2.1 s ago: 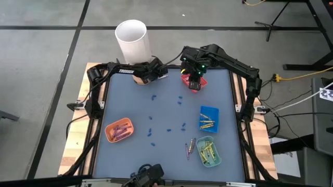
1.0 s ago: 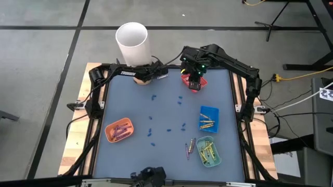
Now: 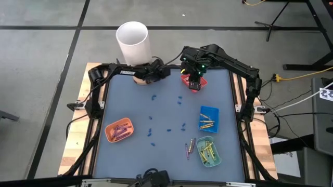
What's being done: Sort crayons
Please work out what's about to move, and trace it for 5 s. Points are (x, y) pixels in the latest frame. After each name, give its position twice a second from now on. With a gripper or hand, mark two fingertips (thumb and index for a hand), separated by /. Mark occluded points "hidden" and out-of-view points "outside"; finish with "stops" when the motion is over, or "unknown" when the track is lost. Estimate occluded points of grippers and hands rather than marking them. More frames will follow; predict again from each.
white lamp with wooden base: (135, 51) (134, 50) (133, 49) (130, 47) (127, 46) (126, 47) (128, 49) (130, 51) stops
human hand: outside outside outside outside outside (149, 182)/(157, 184) outside outside outside outside (165, 178)/(170, 181)
robot's left gripper: (162, 77)/(165, 76) (171, 75)/(173, 74) (170, 65)/(172, 65) (167, 67)/(169, 67) (167, 69)/(169, 69) (167, 70)/(169, 70) (175, 72)/(177, 72) (178, 73)/(180, 73) (182, 74)/(184, 75) (185, 70)/(186, 71) (186, 70)/(187, 73)

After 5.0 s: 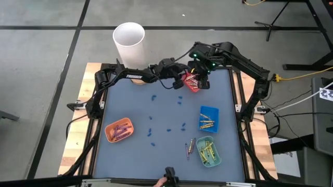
human hand: (165, 178)/(170, 181) (159, 175)/(164, 179) (152, 173)/(158, 176) (146, 170)/(153, 174) (142, 171)/(149, 174) (142, 171)/(148, 175) (142, 171)/(149, 175) (144, 175)/(150, 178) (145, 177)/(152, 181) (145, 179)/(152, 182) outside
robot's left gripper: (186, 70)/(187, 73) (181, 75)/(182, 76) (175, 71)/(175, 71) (168, 67)/(168, 67) (164, 72)/(164, 72) (164, 74)/(164, 74) (164, 76)/(164, 77) (164, 79)/(164, 79) (166, 83)/(166, 83) stops

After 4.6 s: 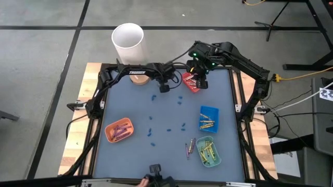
robot's left gripper: (166, 80)/(166, 80) (164, 83)/(164, 83) (168, 88)/(168, 88) (172, 93)/(172, 93) (163, 108)/(163, 108) (154, 114)/(154, 114) stops
robot's right gripper: (192, 79)/(192, 75) (192, 79)/(192, 75) (193, 80)/(193, 76) (197, 92)/(196, 88) (187, 100)/(187, 96) (172, 111)/(171, 107) (169, 107)/(169, 103) (171, 105)/(171, 101) (172, 104)/(172, 103) (172, 103)/(172, 102) (176, 91)/(176, 90)

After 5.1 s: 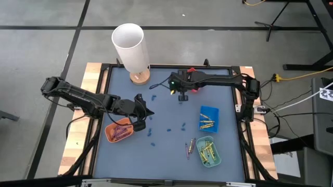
robot's right gripper: (179, 87)/(179, 85) (191, 76)/(191, 75) (194, 77)/(194, 76) (195, 80)/(196, 74) (194, 104)/(194, 99) (189, 129)/(188, 123) (189, 144)/(188, 137) (189, 145)/(187, 139) (191, 144)/(187, 139) (192, 144)/(189, 139) (195, 142)/(191, 138)

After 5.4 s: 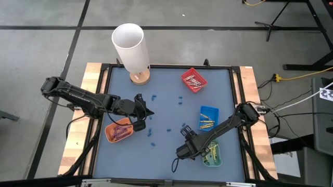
purple crayon: hidden hidden hidden hidden (181, 150) (175, 150) (166, 149) (160, 149) (156, 148) stops
robot's left gripper: (154, 113)/(154, 113) (154, 113)/(154, 113) (154, 113)/(154, 113) (154, 113)/(154, 113) (154, 113)/(154, 113) (154, 113)/(154, 113) (154, 124)/(154, 124) (159, 144)/(158, 148) (157, 149)/(156, 153) (155, 149)/(154, 153) (154, 154)/(155, 156)
robot's right gripper: (196, 141)/(192, 136) (192, 143)/(188, 139) (192, 143)/(187, 139) (193, 142)/(189, 139) (192, 141)/(190, 140) (190, 141)/(189, 140) (190, 141)/(189, 140) (205, 144)/(205, 143) (216, 148)/(215, 147) stops

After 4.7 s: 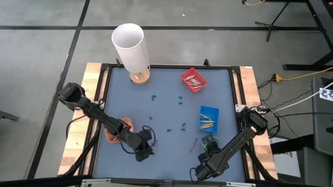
robot's left gripper: (153, 151)/(154, 154) (156, 153)/(157, 155) (156, 157)/(158, 159) (154, 150)/(157, 152) (153, 149)/(156, 151) (152, 150)/(154, 151) (152, 150)/(153, 150) (152, 150)/(152, 150) (141, 142)/(141, 142) (121, 131)/(121, 131) (116, 129)/(117, 132)
robot's right gripper: (216, 149)/(214, 145) (216, 149)/(213, 144) (213, 149)/(211, 144) (212, 150)/(209, 145) (212, 149)/(210, 144) (212, 149)/(210, 144) (212, 149)/(210, 144) (212, 149)/(210, 144) (210, 147)/(208, 143) (204, 145)/(202, 141) (199, 146)/(196, 142)

